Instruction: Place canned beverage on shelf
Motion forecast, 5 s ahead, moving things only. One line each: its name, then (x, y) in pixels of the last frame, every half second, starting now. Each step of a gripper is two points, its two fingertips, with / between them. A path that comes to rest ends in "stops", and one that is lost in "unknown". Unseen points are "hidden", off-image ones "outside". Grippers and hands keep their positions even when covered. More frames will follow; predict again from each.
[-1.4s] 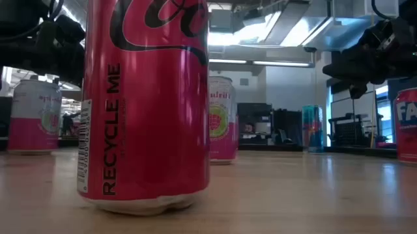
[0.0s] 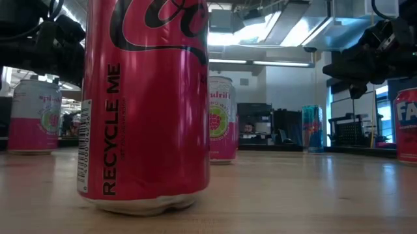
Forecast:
pink and white Spindrift can: (35, 117) (35, 117) (35, 117) (35, 117) (35, 117) (35, 117) (35, 117) (35, 117) (35, 117) (36, 117) (43, 117)
robot's left gripper: (120, 73)/(120, 72) (123, 67)/(123, 67) (121, 21)/(121, 21) (154, 11)/(154, 10) (143, 40)/(145, 26) (88, 64)/(99, 50) (54, 74)/(68, 66) (39, 85)/(51, 77) (40, 87)/(51, 82) (40, 92)/(47, 89) (48, 93)/(54, 89)
robot's right gripper: (324, 72)/(324, 72) (324, 72)/(324, 72) (321, 67)/(321, 67) (321, 61)/(321, 61) stops

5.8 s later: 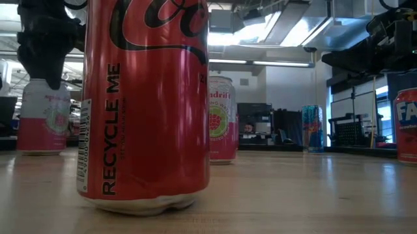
pink and white Spindrift can: (44, 117) (44, 117) (48, 114) (75, 92) hidden (201, 44) (200, 44) hidden hidden hidden hidden
robot's left gripper: (47, 94)/(57, 89) (48, 96)/(60, 90) (43, 108)/(52, 105) (85, 76)/(91, 68) (142, 51)/(145, 39) (185, 38)/(187, 24) (192, 32)/(192, 20) (199, 26)/(201, 16) (204, 26)/(207, 19) (192, 41)/(192, 38) (193, 47)/(194, 44)
robot's right gripper: (323, 59)/(323, 59) (323, 60)/(323, 60) (323, 59)/(323, 59) (319, 58)/(319, 58) (295, 61)/(295, 61) (252, 53)/(252, 53) (227, 59)/(227, 59) (220, 61)/(220, 61) (217, 57)/(217, 57) (226, 48)/(226, 48) (229, 54)/(229, 54)

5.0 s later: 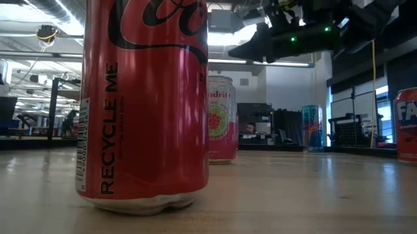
robot's left gripper: (193, 48)/(194, 44) (197, 63)/(195, 57) (198, 74)/(195, 68) (200, 74)/(197, 66) (197, 62)/(196, 57) (189, 17)/(188, 5) (193, 50)/(189, 36) (199, 67)/(192, 53) (211, 58)/(204, 43) (213, 73)/(214, 58) (215, 90)/(216, 80)
robot's right gripper: (229, 55)/(229, 55) (232, 59)/(232, 59) (232, 58)/(232, 58) (231, 60)/(231, 60) (229, 60)/(229, 60) (228, 63)/(228, 63) (239, 75)/(239, 75) (244, 80)/(244, 80) (253, 78)/(253, 78) stops

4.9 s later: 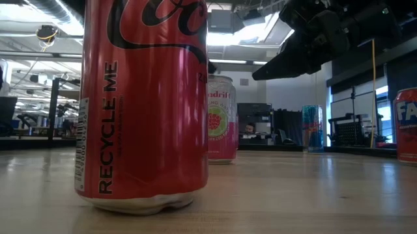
pink and white Spindrift can: (214, 120) (214, 120) (207, 104) hidden hidden hidden hidden hidden hidden hidden hidden
robot's left gripper: (214, 84)/(214, 72) (219, 97)/(219, 89) (212, 72)/(210, 65) (191, 29)/(189, 20) (193, 45)/(192, 38) (196, 61)/(195, 56) (196, 61)/(195, 56) (195, 55)/(194, 47) (197, 33)/(197, 19) (204, 36)/(199, 22) (191, 33)/(182, 9)
robot's right gripper: (253, 78)/(253, 78) (253, 78)/(253, 78) (253, 77)/(253, 77) (247, 80)/(247, 80) (243, 89)/(243, 89) (242, 87)/(242, 87) (242, 87)/(242, 87) (242, 87)/(242, 87) (239, 81)/(239, 81) (241, 85)/(241, 85) (250, 71)/(250, 71)

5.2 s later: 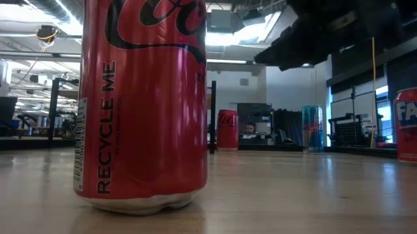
red Coca-Cola can: (143, 94) (143, 94) (140, 94) (137, 93) (134, 93) (134, 93) (133, 93) (125, 92) (117, 90) (146, 76) (155, 96)
robot's left gripper: (172, 32)/outside outside (164, 10)/outside (174, 23)/outside (178, 2)/outside outside (180, 18)/outside (183, 55)/outside (161, 36)/outside (175, 49)/(141, 28) (177, 82)/(151, 67)
robot's right gripper: (256, 59)/(256, 59) (258, 38)/(258, 38) (249, 38)/(249, 38) (250, 44)/(250, 44) (250, 47)/(250, 47) (250, 47)/(250, 47) (250, 47)/(250, 47) (250, 47)/(250, 47) (246, 49)/(246, 49) (236, 64)/(236, 64) (219, 94)/(219, 94)

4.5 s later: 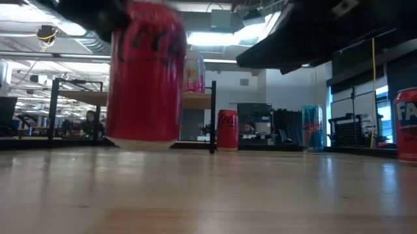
red Coca-Cola can: (146, 76) (155, 96) (162, 111) (167, 117) (169, 118) (169, 118) (169, 118) (169, 118) (169, 118) (168, 114) (164, 94)
robot's left gripper: (175, 49)/(141, 28) (177, 82)/(151, 67) (185, 92)/(157, 78) (189, 91)/(167, 75) (187, 57)/(179, 37) (176, 37)/(158, 11) (180, 61)/(166, 40) (180, 76)/(176, 61) (177, 101)/(179, 90) (180, 102)/(178, 93) (177, 74)/(172, 63)
robot's right gripper: (236, 64)/(236, 64) (219, 94)/(219, 94) (213, 102)/(213, 102) (213, 102)/(213, 102) (213, 102)/(213, 102) (222, 93)/(222, 93) (225, 91)/(225, 91) stops

